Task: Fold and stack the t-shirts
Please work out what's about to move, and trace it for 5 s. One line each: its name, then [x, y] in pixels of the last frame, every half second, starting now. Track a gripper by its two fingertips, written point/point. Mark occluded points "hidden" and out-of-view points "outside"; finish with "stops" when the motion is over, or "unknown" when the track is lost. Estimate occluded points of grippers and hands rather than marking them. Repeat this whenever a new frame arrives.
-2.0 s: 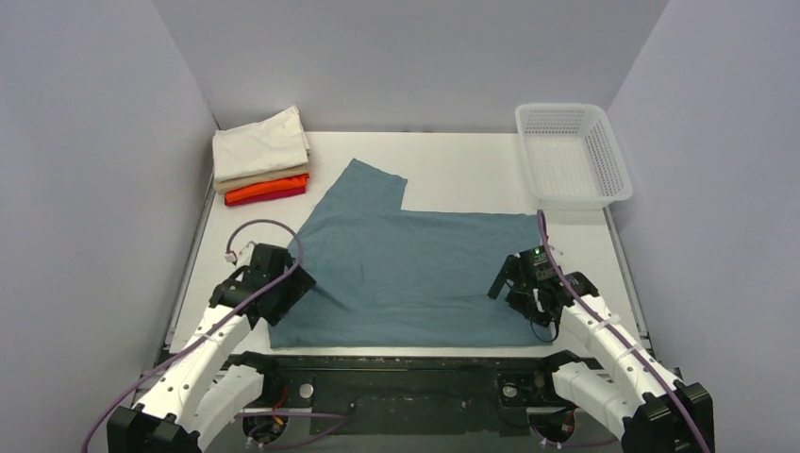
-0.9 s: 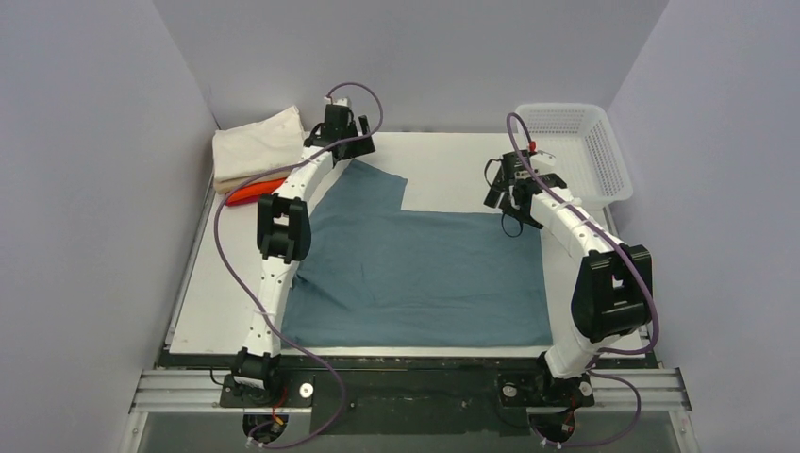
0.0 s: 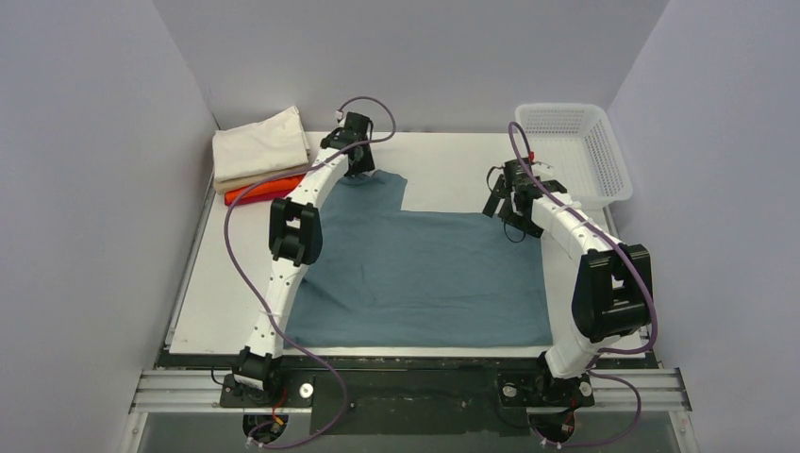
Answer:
blue t-shirt: [402, 268] [402, 268] [402, 268] [402, 268] [402, 268] [402, 268] [402, 268] [403, 269] [404, 273] [409, 283] [409, 293]
robot's left gripper: [354, 173]/[368, 169] [355, 177]/[356, 177] [352, 180]/[352, 180] [349, 162]/[349, 162] [353, 181]/[353, 181] [355, 179]/[355, 179] [357, 179]/[357, 179] [350, 182]/[350, 182] [346, 192]/[346, 192] [341, 228]/[341, 228] [324, 251]/[324, 251]
robot's right gripper: [493, 214]/[524, 228] [493, 213]/[523, 228] [499, 207]/[528, 221] [502, 192]/[520, 203] [501, 204]/[515, 212] [500, 202]/[513, 211] [491, 204]/[501, 213] [495, 211]/[498, 213] [499, 217]/[499, 217] [497, 229]/[497, 229] [504, 241]/[504, 241]

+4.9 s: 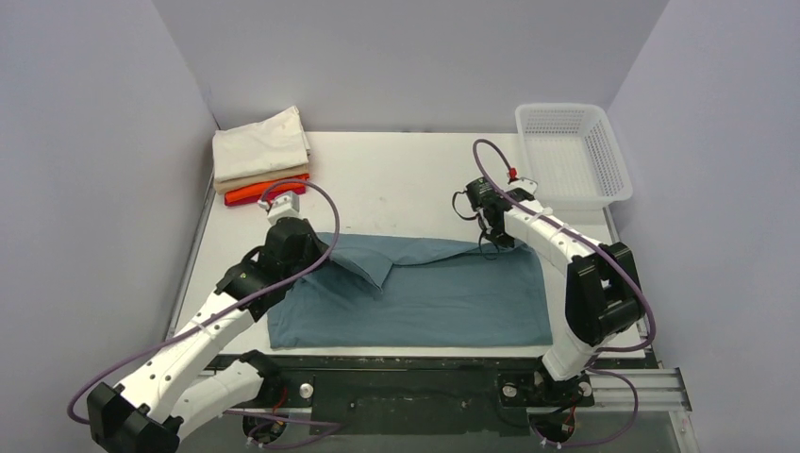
blue t-shirt: [409, 293] [409, 296] [409, 298] [409, 298] [409, 297] [407, 294] [411, 277] [432, 244] [412, 241] stops
robot's left gripper: [326, 247]/[326, 247] [318, 269]/[318, 269] [310, 325]/[330, 316] [319, 296]/[349, 285] [326, 281]/[352, 265] [325, 273]/[349, 256] [336, 238]/[360, 222] [398, 165]/[418, 151] [424, 153]/[437, 136] [415, 136]/[436, 125] [362, 263]/[392, 258]
robot's right gripper: [502, 239]/[502, 239] [507, 247]/[507, 247] [510, 280]/[516, 283] [504, 250]/[535, 265] [488, 263]/[521, 267] [550, 276]/[581, 292] [485, 260]/[516, 272] [444, 280]/[474, 286] [394, 305]/[422, 303] [420, 276]/[449, 279] [471, 324]/[486, 331]

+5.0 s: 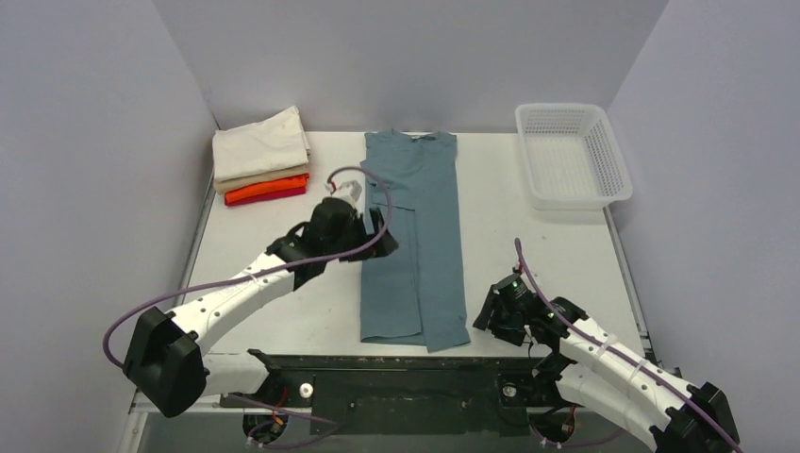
blue t-shirt: [412, 241] [412, 241] [412, 241] [412, 243] [410, 243] [409, 219] [409, 207] stops
robot's left gripper: [367, 248]/[397, 244] [343, 324]/[366, 318] [348, 336]/[367, 330] [364, 337]/[364, 337] [366, 339]/[366, 339] [371, 268]/[371, 268] [365, 217]/[365, 217] [367, 209]/[367, 209] [347, 213]/[371, 201] [350, 271]/[375, 261] [359, 269]/[369, 265]
robot's right gripper: [472, 323]/[487, 330] [463, 332]/[468, 335] [458, 337]/[459, 338] [459, 341]/[459, 341] [455, 336]/[455, 336] [447, 262]/[447, 262] [446, 207]/[446, 207] [445, 205]/[445, 205] [440, 196]/[464, 208] [452, 264]/[474, 277] [452, 268]/[466, 277]

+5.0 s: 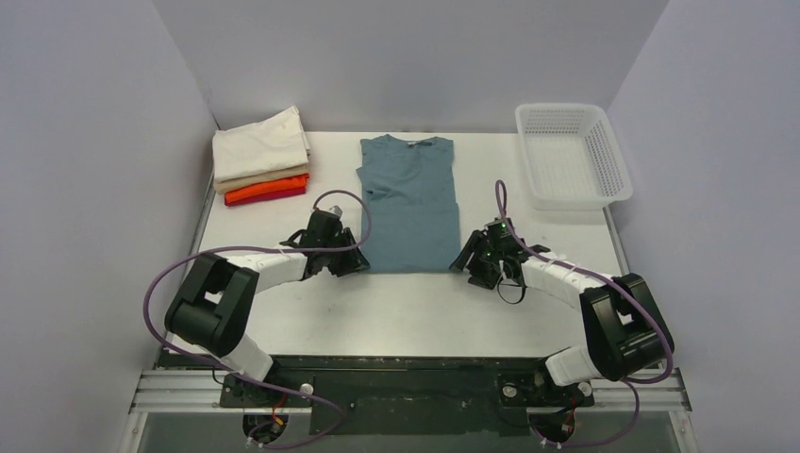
blue t-shirt: [409, 205] [409, 205] [401, 231] [390, 263] [387, 256] [385, 250] [386, 246] stops
robot's left gripper: [360, 269]/[369, 265] [368, 266]/[368, 266] [356, 284]/[356, 284] [330, 303]/[330, 303] [325, 277]/[325, 277] [324, 230]/[324, 230] [336, 209]/[336, 209] [329, 207]/[351, 193] [331, 213]/[356, 203] [331, 241]/[358, 233] [349, 234]/[366, 231]
robot's right gripper: [452, 268]/[465, 277] [456, 271]/[456, 271] [454, 293]/[454, 293] [447, 324]/[447, 324] [442, 273]/[442, 273] [442, 230]/[442, 230] [442, 212]/[442, 212] [436, 195]/[455, 207] [430, 217]/[456, 227] [452, 253]/[481, 262] [471, 258]/[503, 267]

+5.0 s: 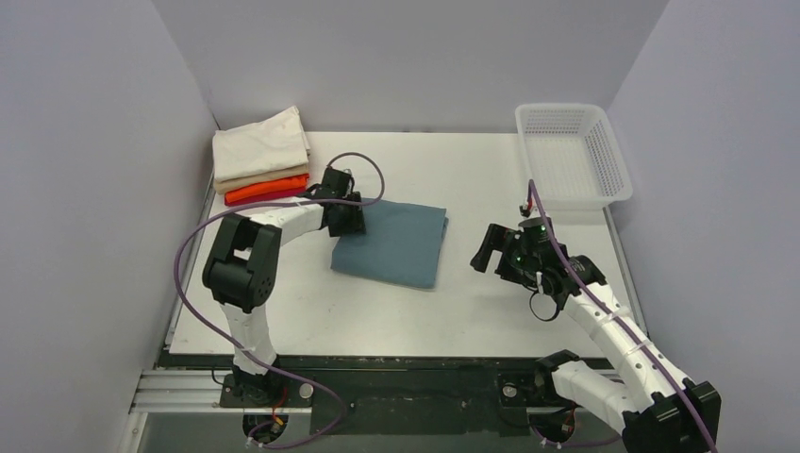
blue t-shirt: [390, 243] [391, 236] [375, 213] [351, 173] [326, 149] [310, 132] [303, 116] [296, 105] [297, 98] [297, 92] [282, 93]
robot's left gripper: [349, 234]/[366, 231] [364, 229]/[365, 229] [343, 191]/[344, 191] [324, 143]/[324, 143] [300, 125]/[300, 125] [296, 107]/[296, 107] [286, 91]/[286, 91] [265, 82]/[266, 82] [275, 79]/[275, 79] [283, 68]/[284, 68] [257, 73]/[257, 73]

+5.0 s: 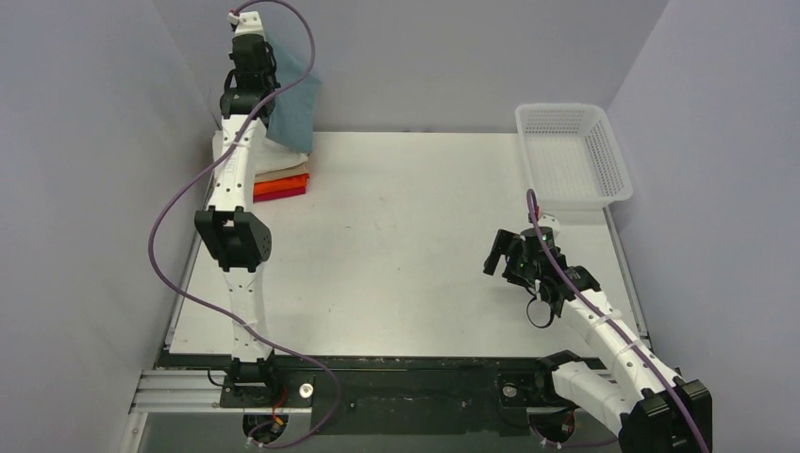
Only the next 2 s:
blue t-shirt: [281, 93] [272, 113] [263, 129] [258, 136] [258, 136]
robot's left gripper: [255, 74]/[255, 74] [240, 95]/[240, 95] [221, 118]/[226, 116] [203, 130]/[230, 118] [284, 204]/[316, 192]
robot's right gripper: [485, 260]/[517, 269] [489, 260]/[521, 270] [492, 262]/[524, 272] [498, 254]/[532, 266] [506, 245]/[540, 259]

